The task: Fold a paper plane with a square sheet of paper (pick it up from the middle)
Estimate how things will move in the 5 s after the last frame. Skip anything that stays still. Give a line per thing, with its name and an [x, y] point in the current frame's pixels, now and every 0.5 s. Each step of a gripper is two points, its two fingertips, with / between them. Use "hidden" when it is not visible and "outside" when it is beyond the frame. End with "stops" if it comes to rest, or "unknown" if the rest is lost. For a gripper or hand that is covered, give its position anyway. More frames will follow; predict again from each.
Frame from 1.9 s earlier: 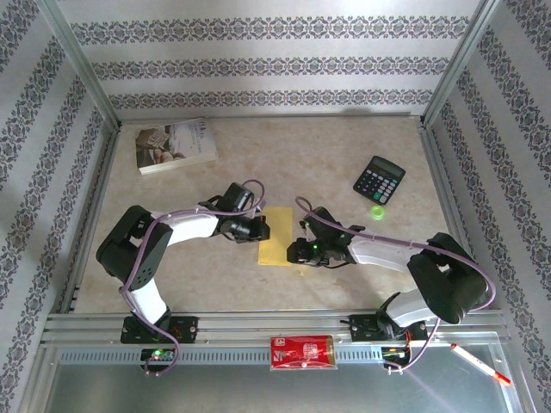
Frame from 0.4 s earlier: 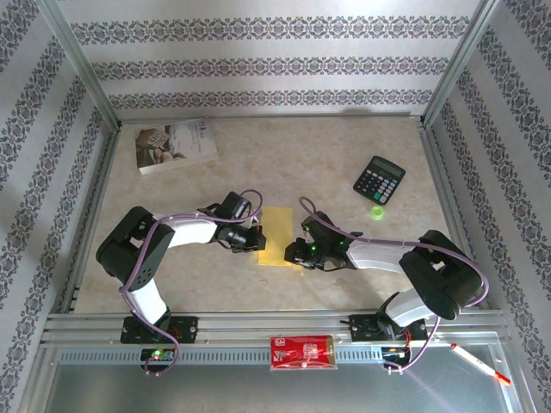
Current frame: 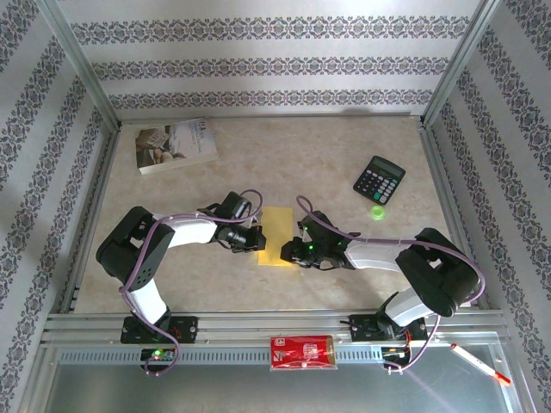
yellow paper sheet: [275, 237] [275, 237] [276, 236] [277, 235] [279, 236] [279, 236] [279, 236] [280, 239] [284, 245] stops
robot's left gripper: [265, 249]/[265, 249] [265, 249]/[265, 249] [265, 249]/[265, 249] [264, 247]/[268, 247] [274, 254]/[287, 266] [280, 250]/[290, 262] [284, 255]/[285, 256] [284, 255]/[284, 255] [292, 260]/[292, 260] [290, 259]/[290, 259] [282, 252]/[282, 252]
robot's right gripper: [281, 257]/[287, 259] [282, 251]/[286, 254] [284, 244]/[287, 246] [286, 240]/[286, 240] [286, 239]/[286, 239] [287, 240]/[287, 240] [286, 240]/[286, 240] [288, 238]/[290, 242] [294, 219]/[297, 222] [287, 226]/[288, 227] [287, 229]/[289, 229]

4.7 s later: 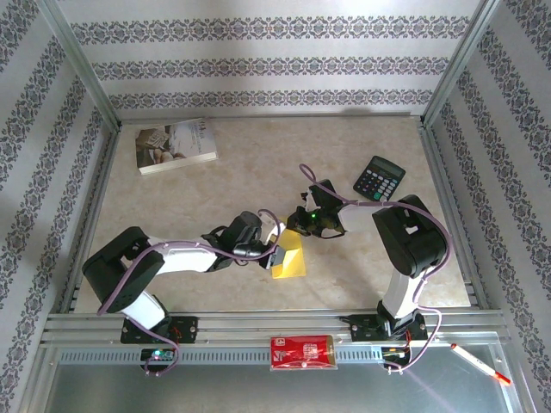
robot's left gripper: [287, 256]/[287, 256] [279, 248]/[279, 248] [276, 251]/[276, 251] stops

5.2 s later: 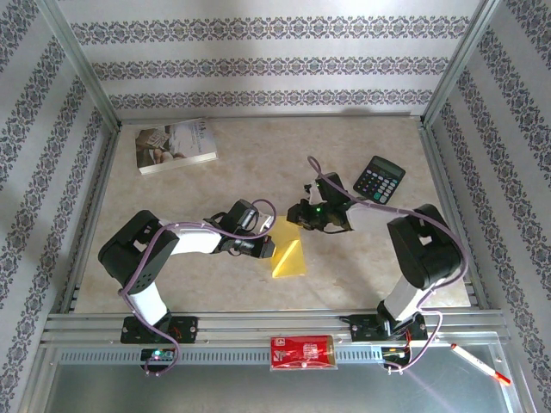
robot's right gripper: [287, 219]/[290, 221] [291, 249]/[292, 250] [275, 263]/[275, 263] [274, 265]/[274, 265] [275, 265]/[275, 265] [272, 262]/[273, 262] [269, 263]/[270, 263] [274, 264]/[274, 264] [281, 254]/[281, 255] [280, 244]/[282, 245] [287, 249]/[289, 250]

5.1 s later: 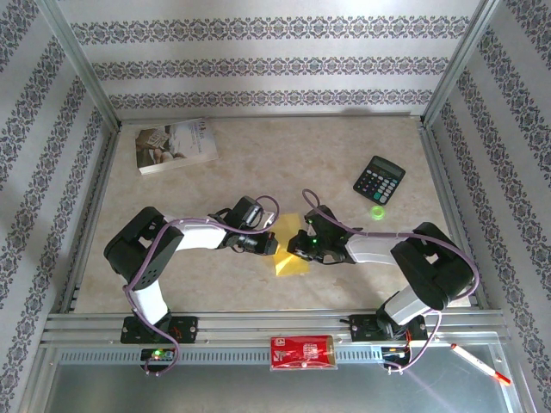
robot's right gripper: [289, 250]/[291, 251] [279, 253]/[281, 253] [275, 260]/[277, 260] [276, 262]/[278, 263] [275, 261]/[277, 262] [275, 268]/[277, 269] [275, 267]/[277, 268] [276, 270]/[277, 270] [276, 273]/[276, 273] [282, 263]/[282, 263] [282, 256]/[282, 256]

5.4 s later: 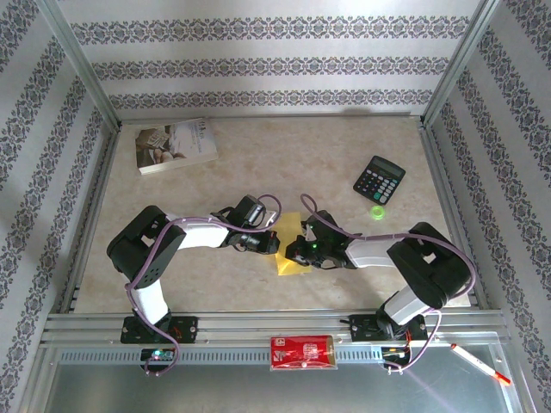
robot's left gripper: [278, 250]/[278, 250] [278, 250]/[278, 250] [278, 250]/[278, 250] [277, 249]/[279, 250] [272, 254]/[273, 254] [278, 269]/[278, 269] [279, 265]/[279, 265] stops

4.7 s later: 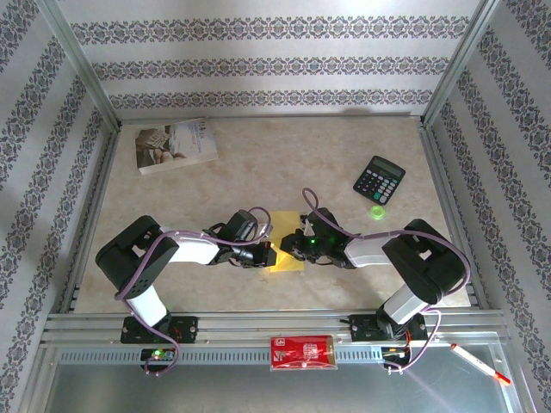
robot's left gripper: [277, 263]/[277, 263] [277, 264]/[277, 264] [277, 265]/[277, 265] [277, 264]/[277, 264] [277, 264]/[277, 264] [276, 263]/[276, 263] [274, 261]/[277, 261] [285, 255]/[286, 255] [282, 260]/[282, 260] [279, 263]/[279, 263] [277, 247]/[278, 247]
robot's right gripper: [279, 248]/[281, 249] [281, 250]/[281, 250] [292, 239]/[293, 240] [302, 230]/[303, 230] [287, 250]/[287, 250] [288, 242]/[288, 242] [288, 243]/[288, 243] stops

